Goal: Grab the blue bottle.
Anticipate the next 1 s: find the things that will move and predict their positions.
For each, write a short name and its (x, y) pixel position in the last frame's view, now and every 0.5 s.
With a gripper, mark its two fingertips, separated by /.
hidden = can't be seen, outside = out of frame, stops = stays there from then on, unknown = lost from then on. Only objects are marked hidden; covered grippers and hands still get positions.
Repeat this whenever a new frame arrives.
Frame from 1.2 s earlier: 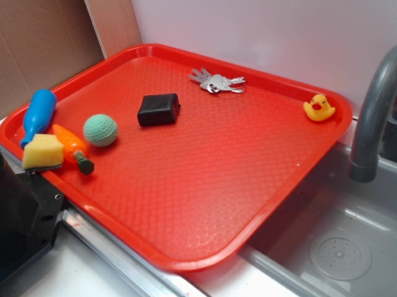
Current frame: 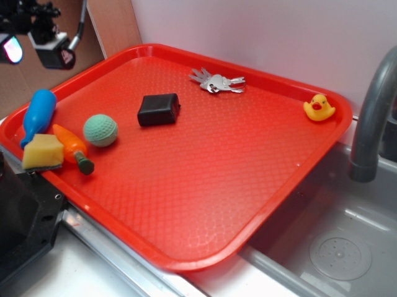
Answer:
black robot gripper: (13, 62)/(58, 68) (11, 93)/(53, 95) (17, 120)/(56, 120)

